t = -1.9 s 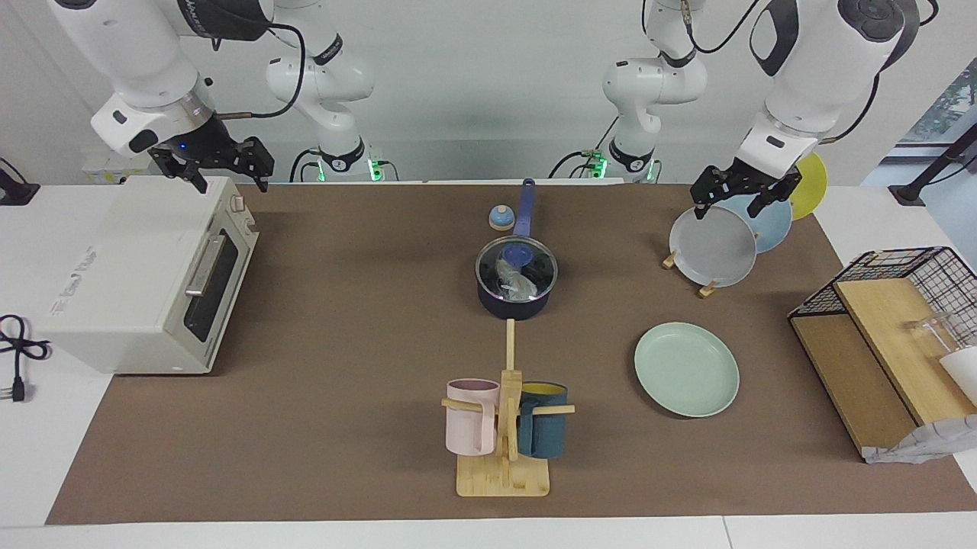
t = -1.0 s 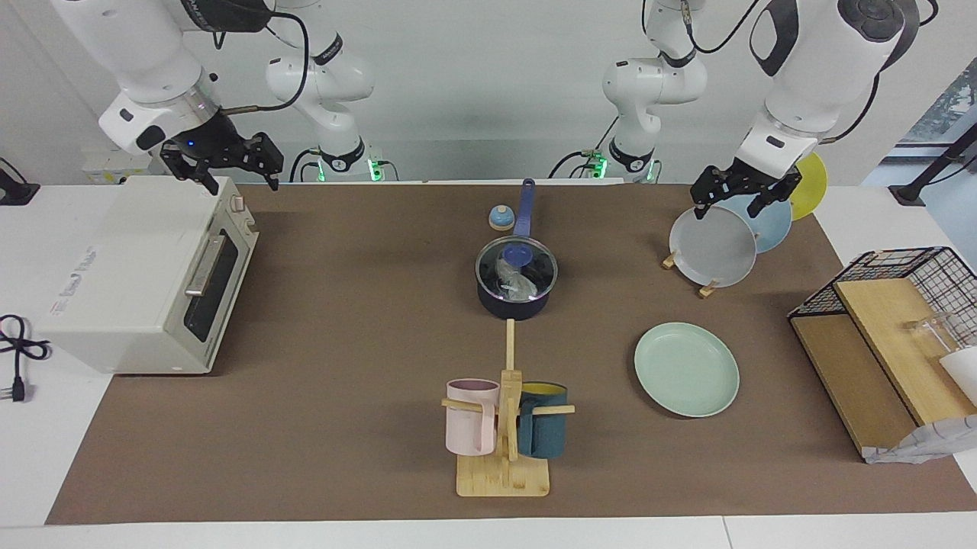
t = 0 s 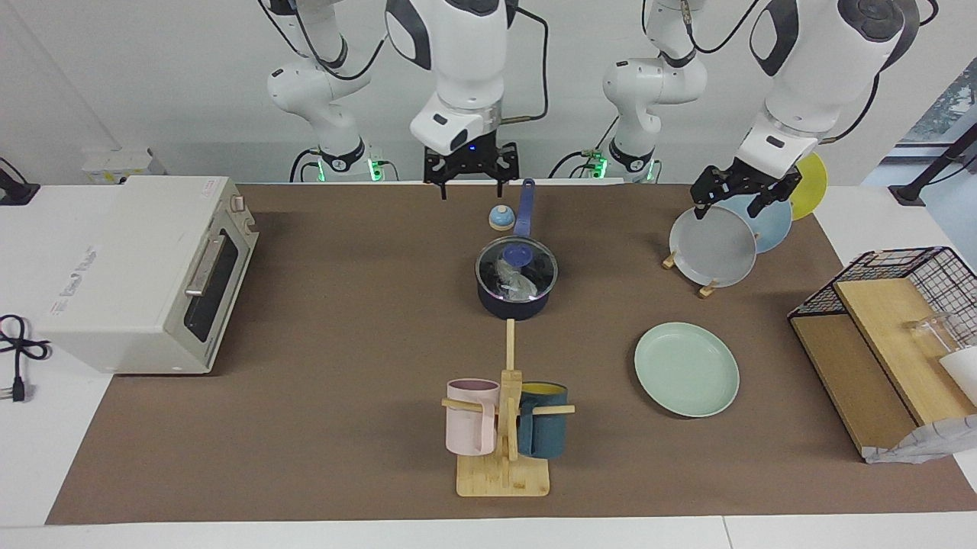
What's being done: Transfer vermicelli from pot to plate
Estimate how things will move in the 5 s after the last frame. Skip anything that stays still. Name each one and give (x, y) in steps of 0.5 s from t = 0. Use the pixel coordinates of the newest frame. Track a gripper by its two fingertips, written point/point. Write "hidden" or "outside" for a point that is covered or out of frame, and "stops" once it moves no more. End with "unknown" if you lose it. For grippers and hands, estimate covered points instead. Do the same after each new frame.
glass lid with blue knob: (516, 268) (516, 268) (516, 268) (516, 268) (516, 268) (516, 268) (517, 268) (518, 267) (491, 273) (416, 307) (378, 320)
robot's left gripper: (701, 216)/(751, 213) (701, 216)/(751, 213) (701, 216)/(751, 213) (701, 216)/(751, 213) (701, 216)/(751, 213) (701, 216)/(751, 213) (701, 216)/(751, 213) (701, 216)/(751, 213) (701, 216)/(751, 213) (661, 217)/(710, 215) (512, 252)/(554, 247)
robot's right gripper: (445, 196)/(496, 194) (487, 229)/(534, 226) (501, 242)/(545, 241) (499, 250)/(542, 250) (499, 258)/(541, 257) (501, 259)/(538, 259) (504, 261)/(533, 261) (506, 259)/(535, 258) (476, 262)/(507, 261) (401, 295)/(434, 290) (351, 317)/(382, 309)

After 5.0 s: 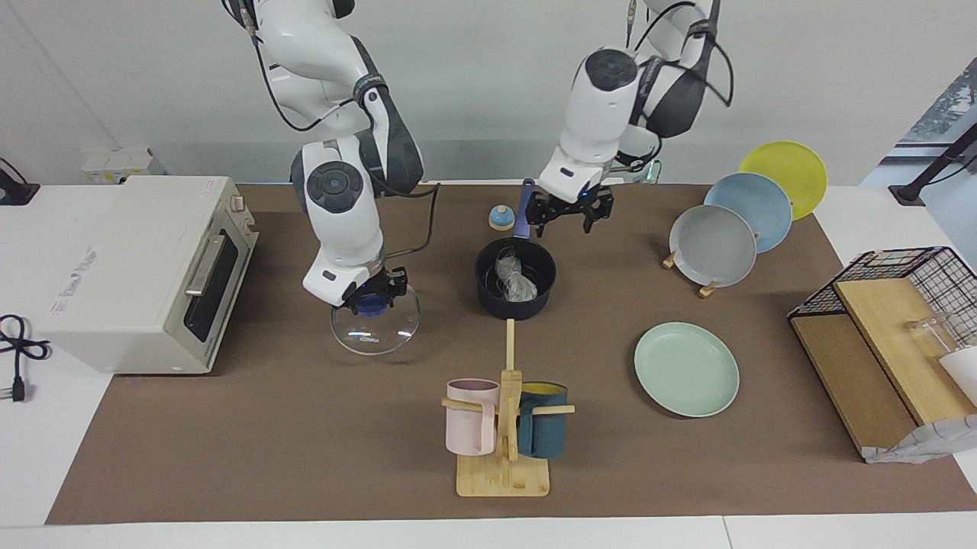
glass lid with blue knob: (376, 320) (350, 336) (348, 338) stops
white vermicelli bundle: (516, 281) (516, 281) (516, 283) (520, 281) (578, 271) (708, 319) (701, 360) (691, 381) stops
robot's left gripper: (510, 254)/(551, 249) (491, 275)/(530, 270) (496, 281)/(524, 279) (513, 277)/(523, 276) (572, 246)/(583, 245) (702, 305)/(713, 305) (693, 356)/(703, 356) (688, 370)/(698, 370) (684, 355)/(717, 357) (727, 253)/(777, 248) (716, 215)/(765, 209)
robot's right gripper: (350, 318)/(381, 310) (330, 330)/(361, 321) (329, 333)/(359, 324) (323, 336)/(357, 326) (304, 315)/(351, 303) (277, 239)/(329, 228) (257, 192)/(311, 186) (246, 207)/(300, 203) (242, 206)/(296, 202) (232, 205)/(286, 203) (228, 203)/(283, 201)

